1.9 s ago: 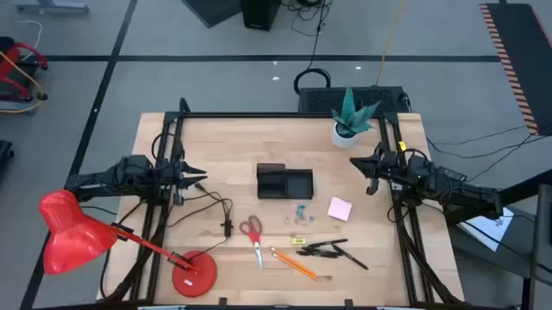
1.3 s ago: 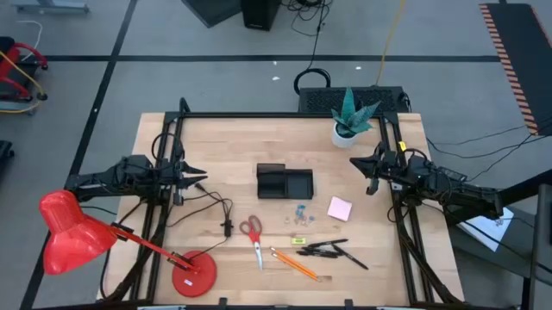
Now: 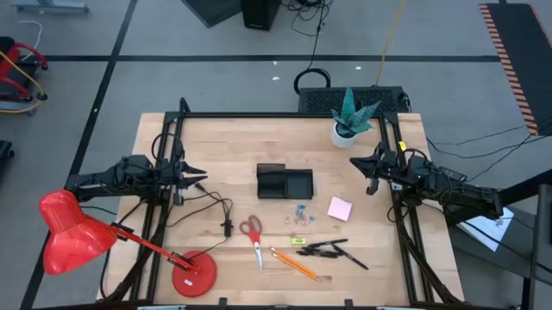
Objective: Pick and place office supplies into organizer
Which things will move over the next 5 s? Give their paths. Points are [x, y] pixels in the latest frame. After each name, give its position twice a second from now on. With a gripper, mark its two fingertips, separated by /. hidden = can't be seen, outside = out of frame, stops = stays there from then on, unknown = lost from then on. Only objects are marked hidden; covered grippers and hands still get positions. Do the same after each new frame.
robot's left gripper: [208, 173]/[207, 177] [208, 173]/[207, 177] [208, 173]/[207, 177] [208, 173]/[207, 177] [207, 172]/[207, 176] [204, 168]/[204, 172] [212, 163]/[212, 167] [220, 164]/[220, 168] [220, 160]/[221, 164] stops
robot's right gripper: [350, 159]/[350, 159] [350, 159]/[350, 159] [350, 159]/[350, 159] [350, 159]/[350, 159] [350, 159]/[350, 159] [350, 159]/[350, 159] [350, 159]/[350, 159] [348, 161]/[348, 160] [343, 176]/[342, 167] [321, 195]/[320, 185] [319, 221]/[317, 211]

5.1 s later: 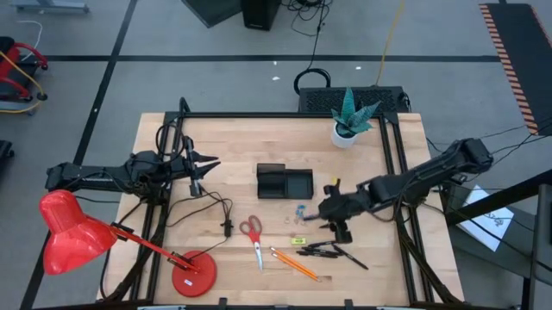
black pen: [328, 243] [328, 243] [328, 243] [328, 243] [327, 242] [323, 239] [314, 235] [293, 222] [293, 202] [302, 180] [284, 166]
robot's right gripper: [320, 227]/[318, 217] [322, 241]/[321, 231] [325, 247]/[324, 237] [327, 247]/[326, 237] [328, 247]/[327, 240] [325, 245]/[325, 243] [311, 237]/[311, 235] [284, 220]/[283, 218] [288, 200]/[288, 198] [297, 178]/[297, 177] [276, 165]/[276, 163]

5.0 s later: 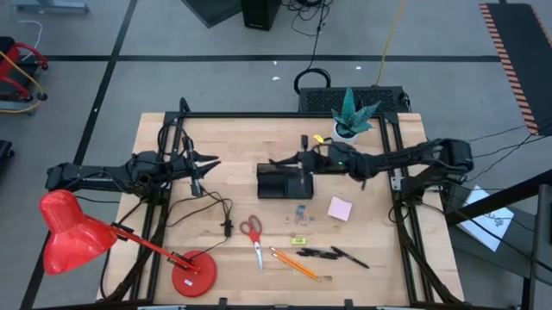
black pen: [284, 166] [268, 168] [269, 169] [270, 170] [269, 169] [267, 170] [265, 172] [268, 174] hidden hidden hidden
robot's right gripper: [276, 165]/[276, 163] [262, 165]/[262, 164] [263, 167]/[263, 166] [266, 169]/[266, 168] [268, 168]/[268, 167] [265, 169]/[265, 168] [262, 172]/[263, 170] [262, 174]/[263, 170] [271, 166]/[272, 161] [305, 192]/[305, 191] [318, 203]/[318, 203]

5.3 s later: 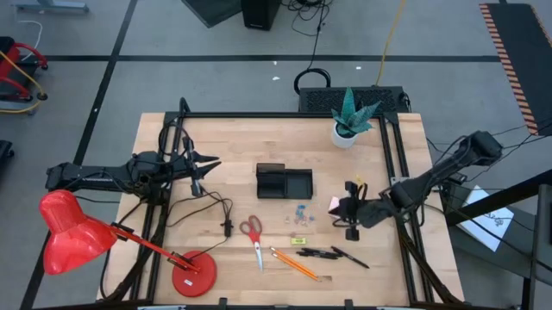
black pen: [350, 257] [350, 257] [350, 257] [350, 257] [350, 257] [350, 257] [350, 257] [349, 256] [336, 227] [312, 203] [294, 173]
robot's right gripper: [329, 214]/[329, 214] [336, 241]/[336, 241] [344, 254]/[344, 253] [347, 258]/[350, 249] [346, 258]/[350, 246] [350, 256]/[354, 245] [353, 251]/[357, 242] [350, 245]/[351, 243] [333, 225]/[333, 223] [300, 202]/[300, 200] [286, 168]/[287, 166]

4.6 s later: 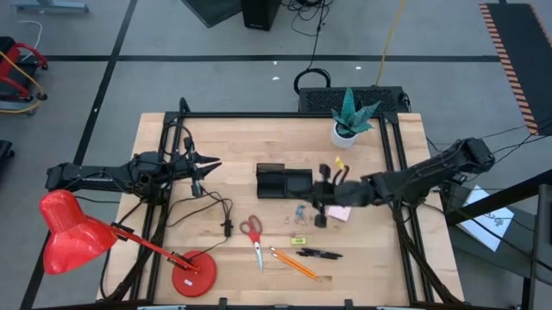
black pen: [306, 198] [292, 166] [273, 165] [270, 169] stops
robot's right gripper: [296, 195]/[296, 193] [284, 163]/[284, 161] [265, 159]/[265, 158] [263, 166]/[263, 165] [265, 169]/[266, 168] [266, 170]/[267, 169] [269, 174]/[269, 172] [268, 175]/[269, 171] [274, 165]/[274, 161] [291, 176]/[291, 176] [308, 223]/[308, 223]

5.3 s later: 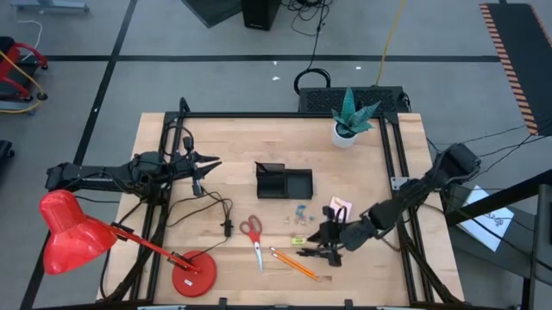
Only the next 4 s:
black pen: [322, 252] [322, 252] [322, 252] [322, 252] [322, 252] [322, 252] [315, 253] [309, 252] [304, 250]
robot's right gripper: [307, 241]/[307, 241] [304, 250]/[304, 249] [320, 250]/[320, 241] [323, 256]/[323, 247] [323, 254]/[324, 245] [326, 240]/[327, 231] [316, 248]/[314, 238] stops

